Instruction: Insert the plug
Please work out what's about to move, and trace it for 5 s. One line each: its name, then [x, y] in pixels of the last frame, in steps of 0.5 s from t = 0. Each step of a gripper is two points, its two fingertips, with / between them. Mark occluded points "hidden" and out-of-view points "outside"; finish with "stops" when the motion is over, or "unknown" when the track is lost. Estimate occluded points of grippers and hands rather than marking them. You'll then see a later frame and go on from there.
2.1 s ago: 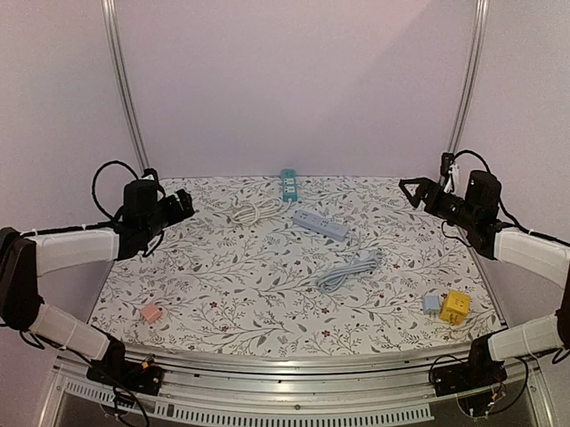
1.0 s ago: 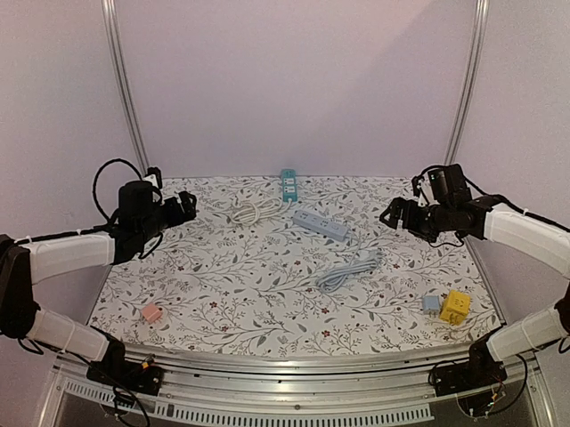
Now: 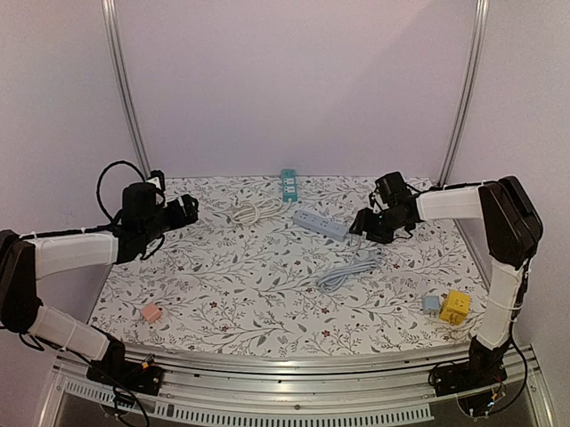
grey-blue power strip: [321, 225] [317, 224] [309, 232] [305, 239] stops
grey-blue bundled cord: [349, 270] [348, 271] [342, 283] [334, 294] stops
light blue plug adapter: [431, 304] [431, 304] [431, 304] [431, 304] [431, 304] [431, 304] [431, 304] [430, 304] [425, 305] [414, 296] [397, 278]
robot's right gripper: [350, 231]/[366, 237] [352, 242]/[355, 243] [338, 252]/[340, 253] [336, 271]/[345, 275] [348, 252]/[380, 263] [391, 272]/[427, 282] [409, 298]/[441, 305] [413, 293]/[441, 301] [408, 300]/[432, 305] [409, 302]/[424, 306] [382, 268]/[396, 272]

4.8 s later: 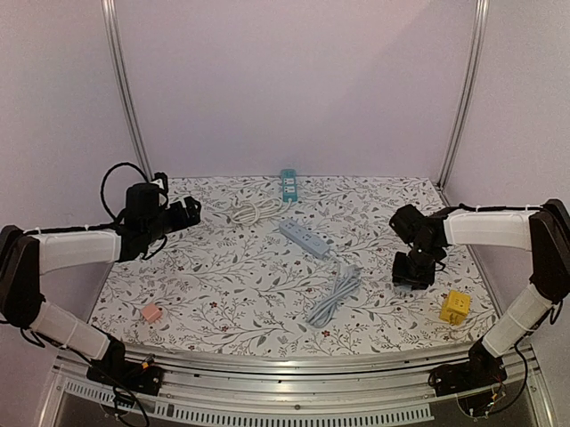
light blue plug adapter: [403, 282] [384, 269] [376, 265] [377, 266] [379, 265] hidden [336, 191] [323, 217] [321, 229] [312, 223] [300, 228]
robot's left gripper: [171, 213]/[199, 205] [172, 214]/[200, 205] [172, 213]/[200, 204] [172, 213]/[200, 204] [172, 213]/[200, 204] [175, 211]/[202, 202] [180, 200]/[205, 189] [198, 193]/[223, 184] [244, 206]/[267, 202] [277, 216]/[299, 221] [288, 228]/[307, 235]
robot's right gripper: [396, 284]/[411, 287] [370, 266]/[385, 268] [367, 267]/[387, 270] [370, 269]/[386, 271] [375, 270]/[389, 272] [368, 228]/[383, 230] [326, 198]/[339, 193] [312, 224]/[322, 212] [316, 240]/[324, 225] [306, 235]/[314, 220] [296, 242]/[304, 227]

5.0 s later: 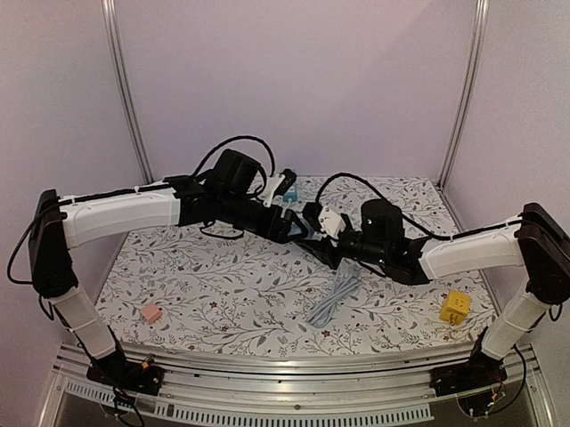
light blue plug adapter: [300, 228] [300, 230] [299, 230] [287, 232] [255, 215] hidden [250, 189] [269, 184] [286, 187] [282, 192] [269, 206]
robot's left gripper: [288, 228]/[307, 235] [293, 233]/[307, 238] [299, 236]/[306, 237] [293, 234]/[300, 237] [258, 216]/[266, 219] [223, 196]/[232, 195] [242, 186]/[252, 187] [268, 184]/[276, 186] [287, 190]/[294, 193] [281, 195]/[288, 199] [269, 218]/[275, 223]
robot's right gripper: [296, 242]/[304, 227] [293, 243]/[301, 228] [293, 244]/[301, 228] [292, 250]/[314, 217] [306, 246]/[333, 217] [320, 235]/[353, 212] [329, 230]/[364, 211] [350, 217]/[385, 207] [352, 229]/[385, 221] [346, 233]/[378, 225] [303, 226]/[329, 213]

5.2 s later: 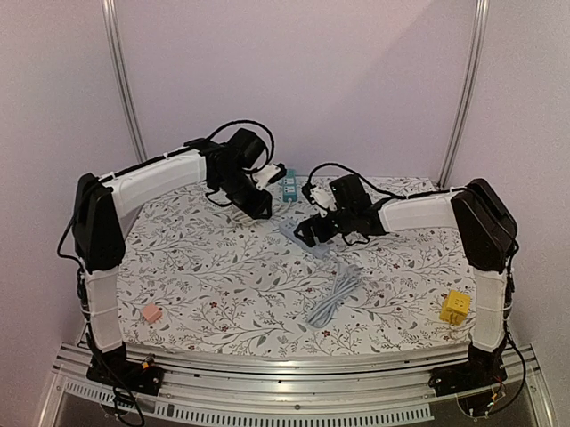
grey-blue power strip: [305, 239] [303, 241] [298, 247] [291, 269] [289, 278] stops
grey-blue bundled cord: [334, 294] [334, 296] [335, 303] [338, 323] [342, 330] stops
light blue plug adapter: [264, 212] [263, 213] [263, 213] [261, 217] [265, 227] [270, 241] [274, 254] [276, 260] hidden hidden hidden
robot's left gripper: [262, 212]/[269, 217] [262, 213]/[268, 218] [261, 212]/[268, 216] [259, 218]/[266, 222] [263, 233]/[270, 237] [268, 241]/[275, 245] [273, 260]/[280, 265] [274, 260]/[282, 265] [274, 266]/[282, 271] stops
robot's right gripper: [296, 234]/[320, 220] [305, 251]/[324, 239] [308, 251]/[317, 243] [303, 284]/[309, 272] [300, 292]/[307, 276] [306, 282]/[319, 258] [329, 242]/[356, 226] [337, 227]/[366, 218] stops

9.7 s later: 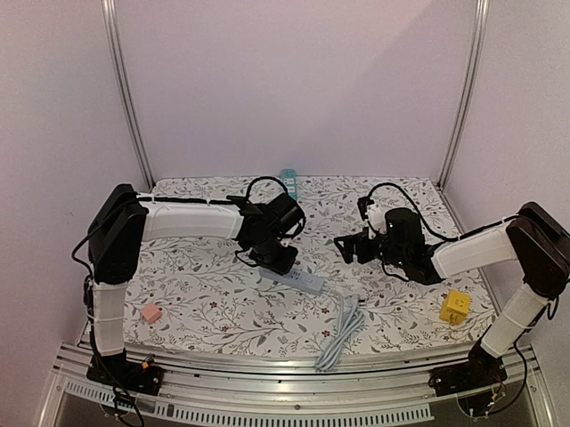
pink plug adapter: [151, 313] [151, 313] [151, 313] [151, 313] [151, 313] [151, 313] hidden [176, 115] [251, 137] [348, 178] hidden
robot's left gripper: [278, 268]/[287, 272] [277, 264]/[292, 271] [264, 254]/[293, 267] [206, 268]/[239, 282] [158, 297]/[186, 299] [140, 309]/[165, 302] [138, 315]/[161, 305] [160, 297]/[167, 295] [188, 287]/[197, 286] [191, 276]/[221, 276] [202, 264]/[235, 266]
robot's right gripper: [336, 240]/[363, 230] [336, 238]/[364, 229] [337, 235]/[365, 226] [336, 228]/[365, 219] [331, 227]/[358, 217] [331, 230]/[359, 220] [335, 239]/[363, 227] [336, 239]/[363, 227] [336, 243]/[364, 231] [342, 239]/[370, 229] [349, 191]/[377, 192]

